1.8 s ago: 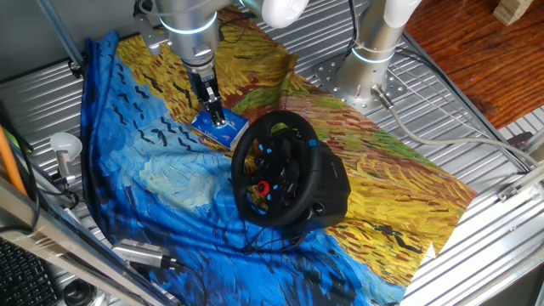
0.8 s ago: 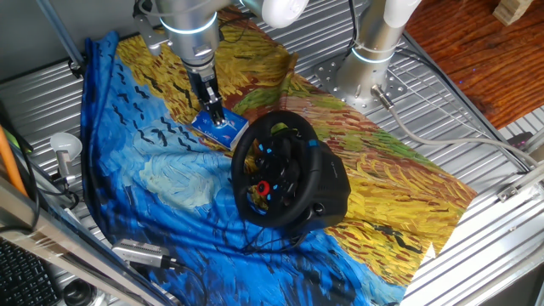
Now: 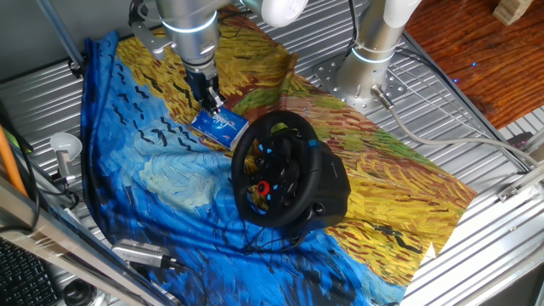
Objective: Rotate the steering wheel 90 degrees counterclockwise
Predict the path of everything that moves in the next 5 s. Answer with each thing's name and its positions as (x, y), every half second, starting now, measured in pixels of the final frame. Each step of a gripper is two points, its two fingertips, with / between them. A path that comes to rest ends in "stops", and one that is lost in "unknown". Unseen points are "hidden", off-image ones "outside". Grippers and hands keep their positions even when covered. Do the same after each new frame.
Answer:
gripper: (211, 115)/(207, 111) (209, 113)/(209, 113) (209, 114)/(209, 114) (209, 113)/(209, 113) (211, 119)/(211, 119) (219, 131)/(219, 131) (221, 142)/(221, 142) stops

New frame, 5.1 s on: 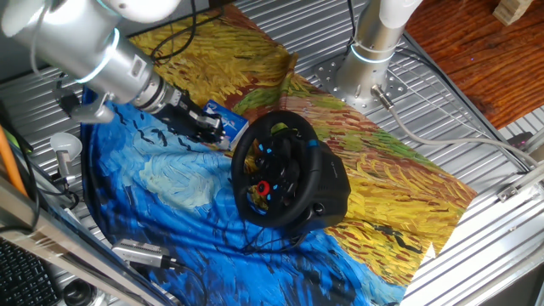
gripper: (225, 144)/(225, 144) (256, 139)/(253, 140) (294, 144)/(279, 147) (302, 142)/(281, 149) (302, 142)/(282, 148) (302, 142)/(282, 148) (304, 142)/(281, 146) (302, 144)/(280, 147) (315, 142)/(291, 146) (323, 142)/(298, 146) (326, 144)/(302, 148)

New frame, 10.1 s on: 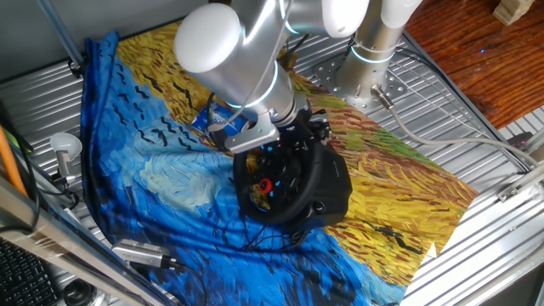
gripper: (321, 140)/(311, 144) (320, 138)/(310, 142) (319, 136)/(310, 140) (318, 133)/(308, 138) (317, 131)/(308, 136) (316, 130)/(307, 135) (314, 127)/(304, 133) stops

